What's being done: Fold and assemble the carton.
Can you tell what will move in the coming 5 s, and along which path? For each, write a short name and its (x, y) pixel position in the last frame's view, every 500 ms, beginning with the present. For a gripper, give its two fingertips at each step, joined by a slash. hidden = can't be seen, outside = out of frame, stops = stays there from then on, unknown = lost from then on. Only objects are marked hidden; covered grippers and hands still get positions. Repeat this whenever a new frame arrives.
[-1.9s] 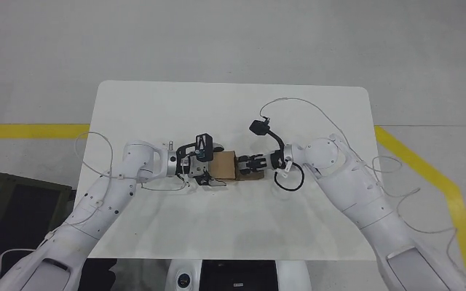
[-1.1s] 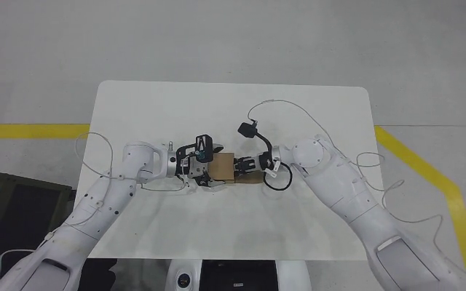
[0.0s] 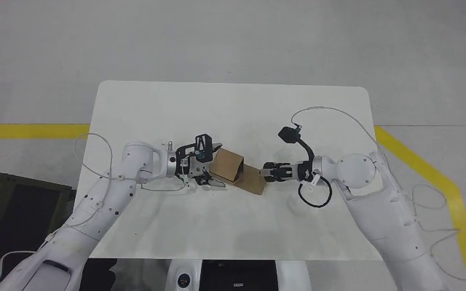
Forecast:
robot's right gripper: (259, 173)/(262, 172) (262, 189)/(265, 189) (258, 186)/(263, 187) (259, 183)/(264, 184) (253, 182)/(259, 182) (249, 169)/(255, 168) (244, 161)/(251, 160) (247, 159)/(259, 159) (254, 166)/(266, 166) (260, 169)/(264, 169) (250, 159)/(259, 159)

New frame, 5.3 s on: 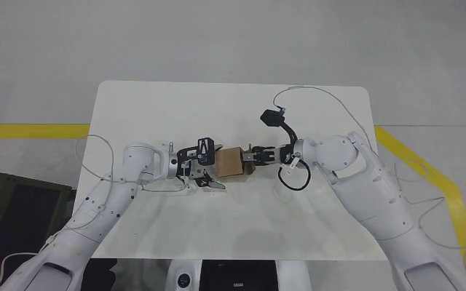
robot's right gripper: (242, 158)/(251, 156) (236, 159)/(244, 159) (234, 161)/(240, 160) (236, 163)/(239, 163) (238, 168)/(242, 168) (241, 166)/(244, 166) (240, 166)/(244, 166) (236, 167)/(240, 167) (237, 166)/(242, 165) (247, 163)/(247, 163) (243, 165)/(243, 165)

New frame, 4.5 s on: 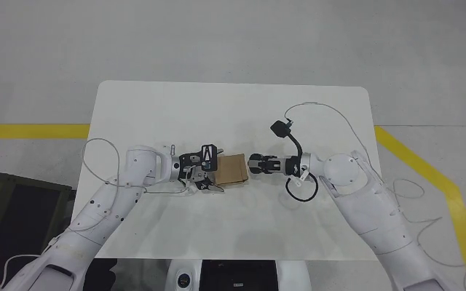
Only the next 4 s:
robot's left gripper: (220, 149)/(222, 192) (220, 149)/(222, 192) (220, 149)/(222, 192) (216, 145)/(219, 188) (190, 118)/(199, 163) (178, 87)/(200, 127) (169, 63)/(194, 104) (166, 59)/(192, 98) (166, 59)/(192, 98)
robot's right gripper: (247, 163)/(247, 163) (243, 165)/(243, 165) (238, 167)/(238, 167) (251, 156)/(251, 156) (255, 147)/(269, 130) (272, 135)/(300, 99) (290, 112)/(329, 82) stops

